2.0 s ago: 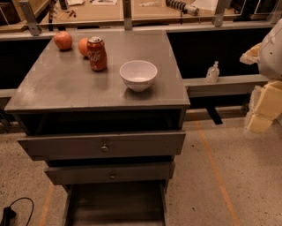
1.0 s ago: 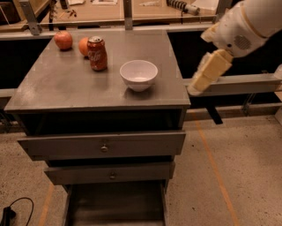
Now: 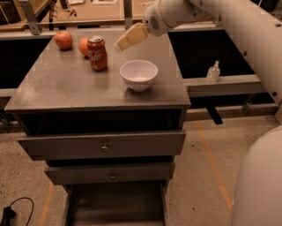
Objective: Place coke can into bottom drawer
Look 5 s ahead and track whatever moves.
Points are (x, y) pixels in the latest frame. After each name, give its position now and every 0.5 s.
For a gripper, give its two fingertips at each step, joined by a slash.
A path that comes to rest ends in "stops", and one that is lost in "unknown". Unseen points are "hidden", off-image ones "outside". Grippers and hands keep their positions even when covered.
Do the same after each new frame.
red coke can: (97, 54) (97, 54) (97, 54) (97, 54) (97, 54) (91, 55) (89, 56) (88, 42) (89, 28) (86, 22) (68, 20)
robot gripper with yellow fingers: (117, 48)/(143, 10) (113, 50)/(139, 13) (100, 54)/(121, 22) (88, 58)/(105, 28) (82, 60)/(97, 34) (83, 62)/(91, 47) (82, 60)/(89, 48) (80, 47)/(87, 35) (79, 34)/(88, 21) (76, 29)/(85, 15) (52, 23)/(65, 11)

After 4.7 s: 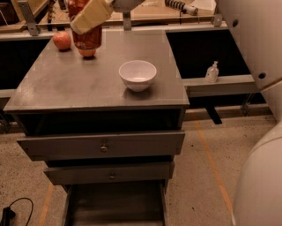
red coke can: (85, 21) (59, 19) (32, 49) (17, 107) (24, 144) (34, 158) (68, 175) (99, 192) (111, 197) (111, 193) (111, 183)
robot gripper with yellow fingers: (74, 28)/(84, 15) (40, 21)/(55, 9) (15, 53)/(27, 36) (0, 117)/(12, 95) (1, 156)/(18, 134) (9, 170)/(27, 149) (47, 187)/(62, 168) (84, 201)/(96, 184) (97, 204)/(108, 189) (97, 200)/(108, 186) (98, 188)/(108, 176)

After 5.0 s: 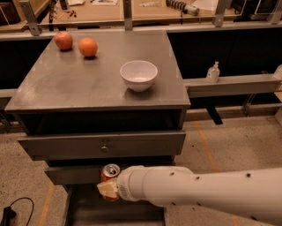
red coke can: (111, 183) (106, 173) (99, 173) (97, 179) (98, 186) (101, 195) (104, 204) (113, 206) (118, 204) (120, 201) hidden
robot gripper with yellow fingers: (98, 188)/(108, 176) (95, 178)/(104, 168) (89, 178)/(98, 168) (88, 184)/(96, 174) (89, 192)/(98, 183) (92, 201)/(101, 191) (95, 210)/(104, 200) (105, 211)/(114, 202) (110, 209)/(119, 200) (113, 205)/(123, 196) (108, 209)/(133, 188)

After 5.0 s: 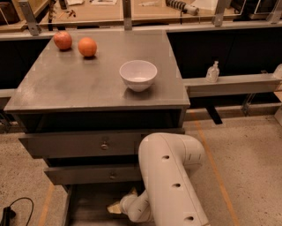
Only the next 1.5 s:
robot gripper with yellow fingers: (108, 209)/(133, 188) (111, 206)/(134, 188) (120, 205)/(137, 191) (132, 204)/(142, 196)

